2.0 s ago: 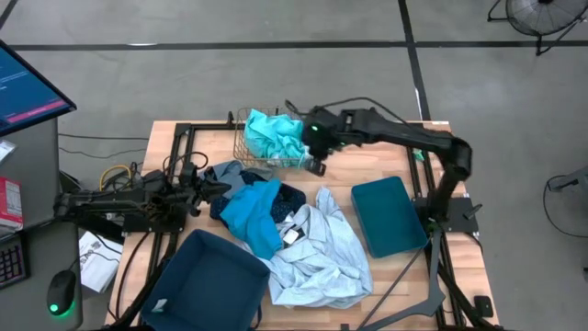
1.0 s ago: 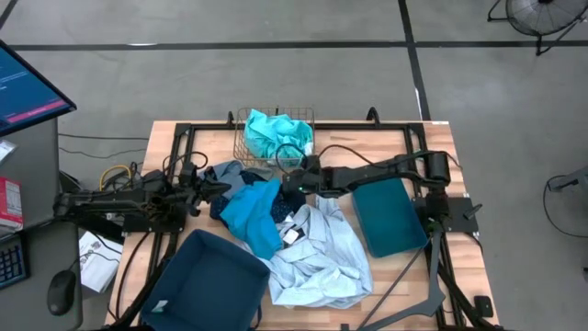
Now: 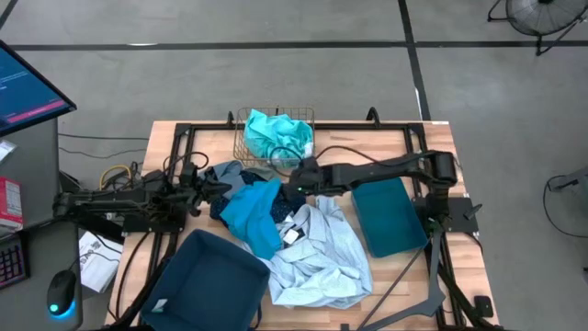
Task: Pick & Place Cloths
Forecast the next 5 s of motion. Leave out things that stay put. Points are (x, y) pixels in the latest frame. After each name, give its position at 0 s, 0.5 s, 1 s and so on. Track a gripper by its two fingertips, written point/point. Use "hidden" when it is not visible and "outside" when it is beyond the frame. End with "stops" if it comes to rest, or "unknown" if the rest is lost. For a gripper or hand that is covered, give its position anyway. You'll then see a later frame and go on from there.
robot's right gripper: (297, 180)/(304, 177) (294, 170)/(305, 168) (292, 173)/(293, 173) (293, 137)/(293, 137) (296, 142)/(298, 141) (288, 129)/(299, 120) (312, 149)/(321, 137) (340, 225)/(345, 208) (336, 277)/(335, 259) (333, 272)/(333, 263) (312, 249)/(312, 249)

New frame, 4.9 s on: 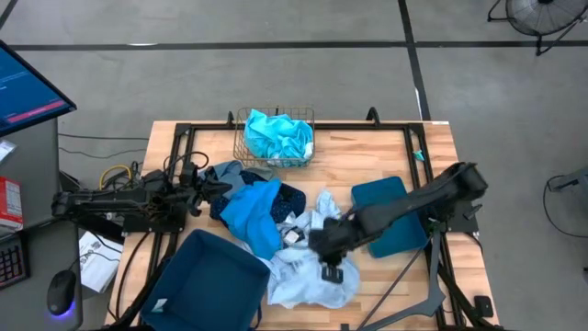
light blue shirt: (309, 256) (293, 231) (283, 216) (279, 206) (281, 205) (282, 206) (286, 209) (272, 192) (225, 202) (208, 242) (209, 258)
robot's left gripper: (232, 187)/(231, 187) (230, 186)/(230, 186) (206, 173)/(202, 177) (249, 180)/(241, 204) (280, 192)/(276, 214) (298, 208)/(286, 230) (309, 218)/(296, 235) (281, 213)/(280, 214) (183, 203)/(183, 203) (190, 244)/(190, 244) (201, 260)/(201, 260)
robot's right gripper: (318, 261)/(318, 261) (303, 209)/(303, 209) (286, 184)/(286, 184) (286, 157)/(286, 157) (285, 158)/(285, 157) (282, 152)/(282, 152) (268, 157)/(268, 157) (277, 141)/(277, 140) (276, 158)/(276, 156) (227, 216)/(227, 214) (227, 245)/(227, 244)

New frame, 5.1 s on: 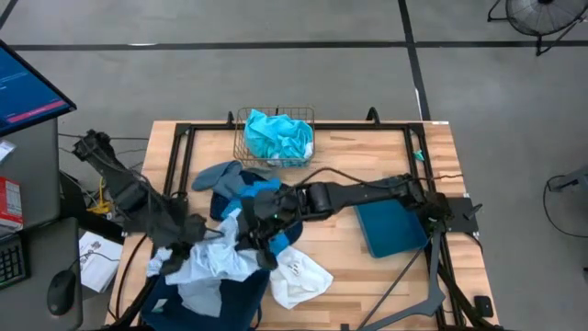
light blue shirt: (210, 259) (219, 268) (223, 274) (222, 274) (221, 274) (222, 274) stops
robot's left gripper: (203, 263)/(203, 263) (201, 281)/(201, 281) (186, 296)/(186, 296) (203, 290)/(203, 293) (201, 290)/(198, 305) (182, 283)/(175, 296) (191, 276)/(183, 288) (180, 276)/(180, 276) (221, 291)/(221, 291) (239, 290)/(239, 290) (219, 300)/(216, 308)
robot's right gripper: (232, 249)/(232, 248) (243, 270)/(242, 265) (253, 282)/(249, 262) (273, 267)/(268, 249) (280, 270)/(274, 247) (283, 274)/(277, 251) (283, 274)/(278, 251) (283, 274)/(278, 251) (285, 279)/(280, 256) (293, 295)/(286, 271) (294, 295)/(287, 273)

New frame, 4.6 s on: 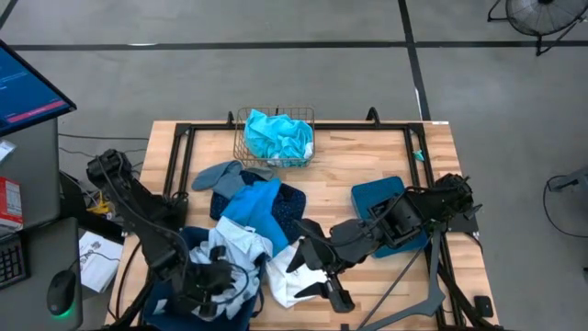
light blue shirt: (226, 268) (224, 270) (221, 273) (220, 275) (220, 275) (217, 275) (214, 279) stops
robot's left gripper: (237, 287)/(237, 287) (216, 302)/(212, 313) (239, 229)/(235, 244) (247, 228)/(242, 246) (243, 236)/(241, 241) (224, 255)/(224, 255) (192, 295)/(192, 295) (199, 293)/(199, 293) (194, 294)/(192, 302) (223, 227)/(221, 236) (240, 192)/(245, 205)
robot's right gripper: (294, 295)/(286, 272) (294, 295)/(287, 273) (295, 294)/(288, 273) (295, 293)/(289, 272) (294, 288)/(289, 269) (293, 280)/(289, 263) (292, 278)/(288, 262) (291, 275)/(287, 259) (290, 273)/(287, 258) (292, 276)/(288, 260) (290, 271)/(287, 255)

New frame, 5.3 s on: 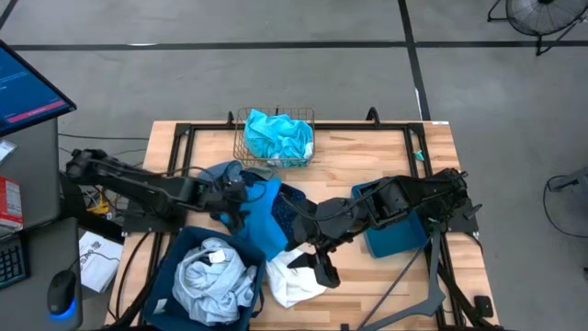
bright blue cloth: (255, 217) (252, 210) (248, 204) (245, 194) (244, 185) (248, 179) (261, 142) (257, 128) (262, 137) (259, 139) (256, 141)
robot's left gripper: (244, 196)/(250, 212) (247, 211)/(247, 211) (242, 194)/(242, 194) (233, 175)/(233, 175) (238, 163)/(238, 163) (243, 162)/(243, 162) (239, 158)/(241, 165) (230, 155)/(232, 162) (224, 151)/(226, 158) stops
robot's right gripper: (288, 266)/(285, 251) (284, 257)/(283, 242) (278, 219)/(279, 207) (255, 185)/(259, 163) (242, 188)/(244, 165) (236, 176)/(236, 172) (261, 124)/(261, 123) (254, 114)/(254, 114) (264, 141)/(265, 140) (265, 140)/(271, 129) (251, 117)/(251, 116)

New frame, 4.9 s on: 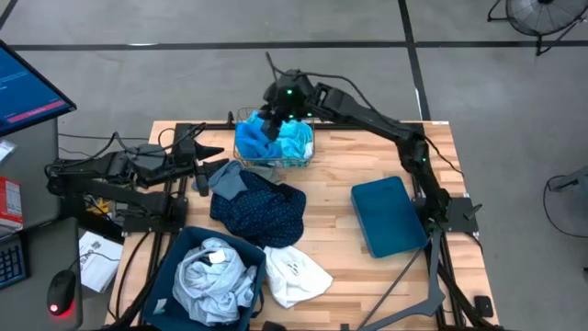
robot's left gripper: (224, 149)/(228, 158) (224, 149)/(228, 158) (228, 151)/(232, 160) (230, 152)/(234, 161) (230, 152)/(235, 161) (231, 161)/(236, 170) (237, 176)/(245, 188) (231, 184)/(239, 192) (240, 189)/(240, 189) (237, 177)/(237, 177) (235, 179)/(235, 179)
robot's right gripper: (258, 115)/(262, 109) (244, 145)/(244, 144) (267, 152)/(267, 151) (252, 121)/(252, 121) (255, 153)/(255, 153) (260, 119)/(260, 119) (300, 130)/(300, 128) (309, 161)/(309, 160) (301, 176)/(302, 175) (273, 180)/(273, 179) (250, 177)/(249, 161)

